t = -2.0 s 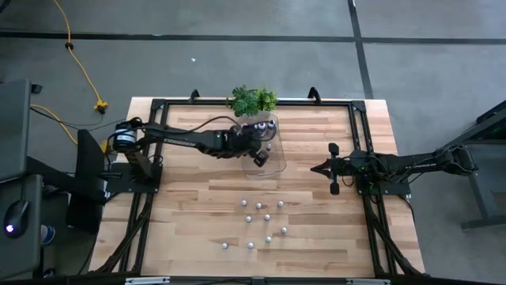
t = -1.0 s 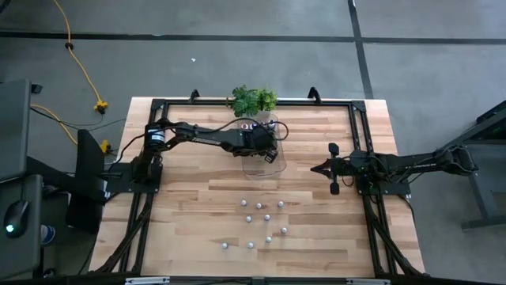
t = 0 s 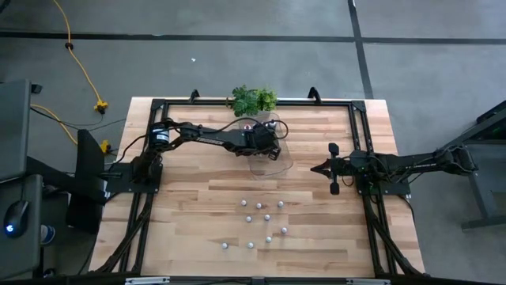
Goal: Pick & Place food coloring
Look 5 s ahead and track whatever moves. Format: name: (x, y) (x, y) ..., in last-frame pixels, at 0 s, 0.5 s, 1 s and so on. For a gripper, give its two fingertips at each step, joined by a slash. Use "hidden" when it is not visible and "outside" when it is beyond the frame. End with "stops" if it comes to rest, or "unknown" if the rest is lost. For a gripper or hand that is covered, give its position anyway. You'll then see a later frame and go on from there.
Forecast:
left gripper: (267, 148)/(264, 144) (269, 147)/(263, 141) (270, 146)/(263, 139) (257, 165)/(253, 158) (236, 197)/(237, 191) (233, 209)/(237, 198) (240, 212)/(245, 201) (243, 208)/(246, 197) (244, 207)/(246, 196) (244, 206)/(245, 199) (246, 206)/(246, 200)

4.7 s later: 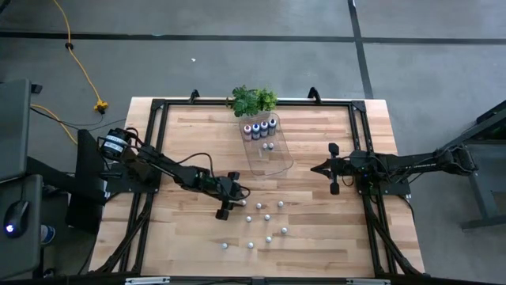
small white-capped food coloring bottle: (244, 203) (245, 203) (247, 203) (247, 196) (244, 163) (245, 146) hidden hidden hidden hidden hidden
left gripper: (244, 206)/(245, 200) (246, 206)/(247, 201) (249, 206)/(249, 201) (249, 199)/(250, 195) (247, 166)/(245, 161) (251, 148)/(248, 144) (255, 149)/(252, 145) (259, 150)/(256, 146) stops

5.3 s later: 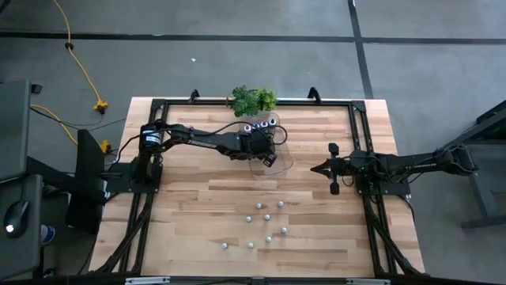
left gripper: (262, 151)/(259, 147) (265, 151)/(258, 145) (270, 156)/(263, 148) (275, 172)/(272, 161) (274, 194)/(274, 183) (274, 208)/(277, 197) (277, 212)/(280, 200) (280, 210)/(281, 198) stops

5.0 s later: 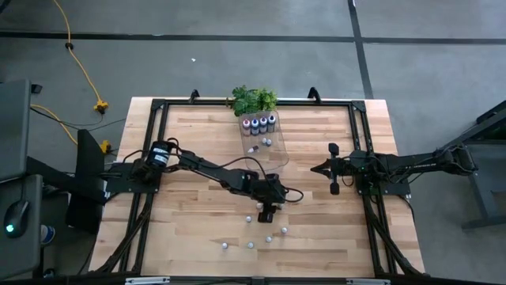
small white-capped food coloring bottle: (281, 204) (281, 204) (280, 204) (280, 204) hidden hidden hidden hidden hidden hidden (274, 150)
left gripper: (281, 210)/(282, 199) (281, 207)/(281, 201) (281, 207)/(281, 202) (279, 203)/(279, 198) (273, 184)/(272, 180) (267, 165)/(264, 161) (269, 158)/(266, 154) (273, 154)/(270, 150) (275, 151)/(272, 147) (276, 152)/(272, 147) (277, 151)/(269, 143)

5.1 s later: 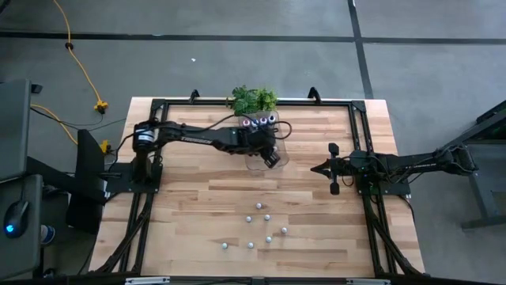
left gripper: (277, 150)/(269, 142) (274, 156)/(267, 146) (258, 177)/(256, 169) (246, 200)/(247, 192) (245, 216)/(248, 206) (252, 217)/(255, 206) (255, 213)/(258, 202) (256, 212)/(259, 201) stops

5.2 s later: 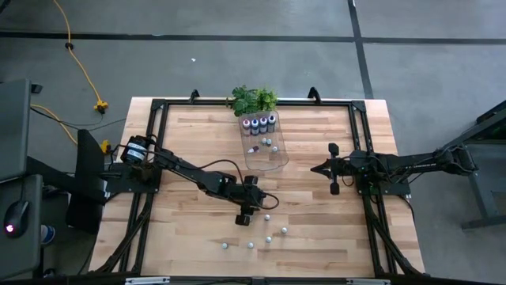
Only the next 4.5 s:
small white-capped food coloring bottle: hidden hidden hidden (263, 205) (267, 197) (264, 174) (262, 152) hidden hidden hidden
left gripper: (259, 211)/(261, 201) (260, 210)/(261, 203) (259, 209)/(260, 204) (266, 207)/(266, 203) (269, 201)/(270, 196) (267, 177)/(266, 173) (264, 155)/(261, 150) (262, 151)/(260, 147) (261, 148)/(258, 144) (260, 146)/(257, 142)

